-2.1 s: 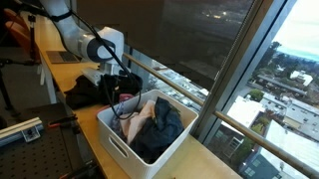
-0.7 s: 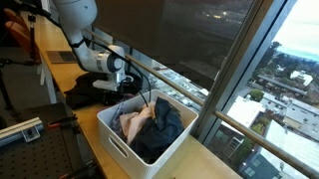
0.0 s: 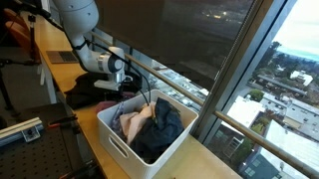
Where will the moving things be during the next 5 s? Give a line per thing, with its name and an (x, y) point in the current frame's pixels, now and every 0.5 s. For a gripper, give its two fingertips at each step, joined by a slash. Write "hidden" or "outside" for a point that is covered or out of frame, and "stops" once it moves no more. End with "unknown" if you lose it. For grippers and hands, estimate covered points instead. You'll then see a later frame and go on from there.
pink cloth: (117, 105) (121, 104) (138, 90) (147, 77) (150, 88) (145, 109) (141, 114) (139, 113) (137, 112) stops
white plastic basket: (147, 133) (147, 133) (152, 136) (154, 138) stops
gripper: (119, 111)/(113, 110) (125, 104)/(123, 104) (147, 91)/(145, 91) (154, 66)/(152, 66) (159, 82)/(156, 82) (159, 111)/(150, 109) (153, 113)/(136, 109) (149, 113)/(132, 108) (143, 100)/(126, 98) (146, 92)/(127, 90) (127, 99)/(108, 98)

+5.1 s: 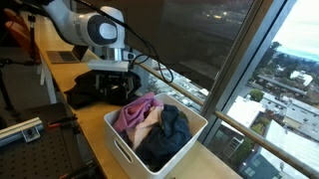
gripper: (126, 98)/(107, 97) (122, 99)/(102, 100) (127, 103)/(106, 104) (130, 105)/(110, 106) (137, 106)/(119, 107) (139, 111)/(120, 112) (139, 111)/(120, 111) (144, 90)/(123, 89) (139, 73)/(117, 72) (125, 84)/(114, 83) (118, 94)/(117, 94)

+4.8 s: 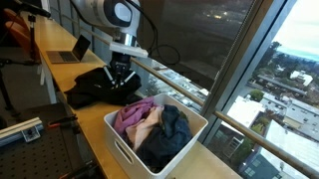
pink cloth: (135, 113) (135, 113) (135, 113) (134, 115) (134, 119) (130, 124) (131, 118) stops
gripper: (119, 90)/(115, 90) (123, 100)/(122, 100) (127, 100)/(127, 100) (129, 110)/(129, 110) (130, 118)/(130, 118) (124, 131)/(124, 131) (136, 105)/(130, 103) (129, 62)/(114, 61) (112, 64)/(96, 62) (105, 78)/(91, 75) (101, 89)/(89, 85)

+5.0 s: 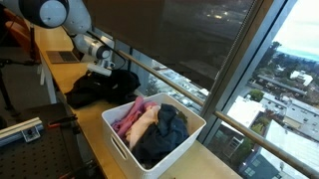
black jacket: (104, 89) (109, 89) (117, 87) (122, 79) (128, 66) (136, 51) (145, 36) (176, 52) (190, 63) (187, 67) (186, 70)
gripper: (101, 89)/(89, 85) (105, 86)/(100, 85) (114, 76)/(112, 76) (127, 54)/(126, 53) (141, 20)/(139, 20) outside outside outside outside outside outside

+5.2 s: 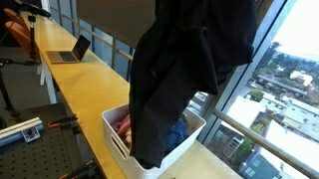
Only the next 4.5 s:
black jacket: (187, 72) (193, 81) (185, 93) (178, 104) (170, 116) (165, 123) (165, 126) (164, 126) (163, 124) (163, 122)
gripper: outside outside (194, 29)/(191, 29) (167, 53)/(165, 52) (140, 84)/(139, 82) (138, 105)/(137, 104) (134, 117)/(133, 116) (134, 123)/(133, 121) (133, 114)/(130, 110) (135, 73)/(126, 68)

